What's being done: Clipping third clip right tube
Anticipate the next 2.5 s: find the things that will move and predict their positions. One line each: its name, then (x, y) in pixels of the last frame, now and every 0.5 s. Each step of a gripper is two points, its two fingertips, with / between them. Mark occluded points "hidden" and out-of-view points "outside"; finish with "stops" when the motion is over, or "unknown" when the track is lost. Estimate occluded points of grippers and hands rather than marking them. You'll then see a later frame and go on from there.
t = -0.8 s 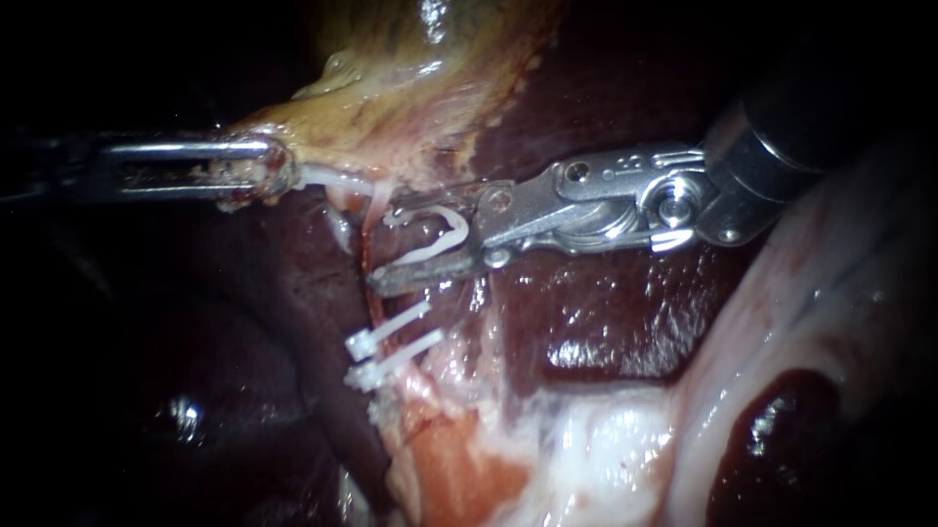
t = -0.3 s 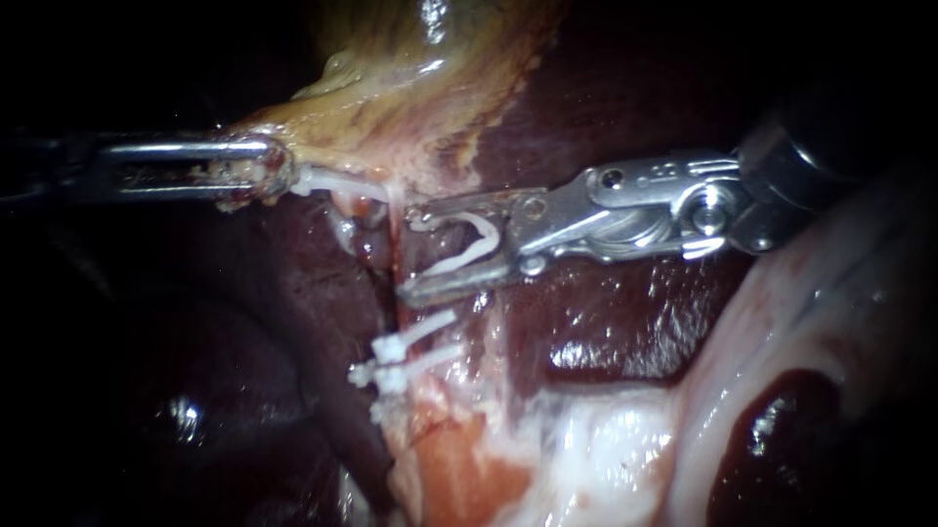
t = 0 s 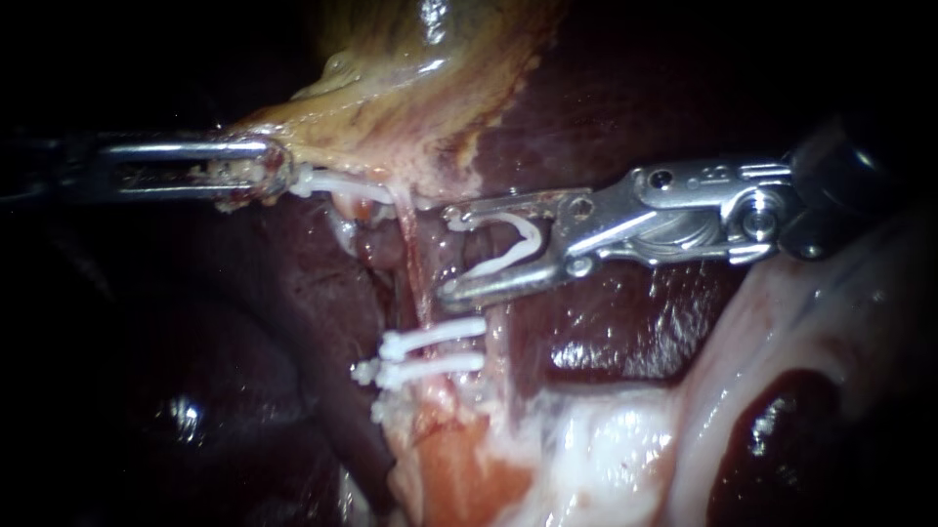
white surgical clip: (501, 243) (461, 245) (421, 254) (391, 265) (379, 252) (380, 240)
thin red tube: (421, 293) (422, 295) (416, 296) (403, 296) (399, 290) (406, 289)
white surgical clip: (432, 337) (433, 339) (430, 342) (418, 343) (412, 333) (420, 331)
right gripper: (447, 215)/(438, 296) (405, 214)/(393, 298) (364, 223)/(350, 306) (327, 239)/(318, 321) (308, 234)/(304, 304) (313, 238)/(306, 279)

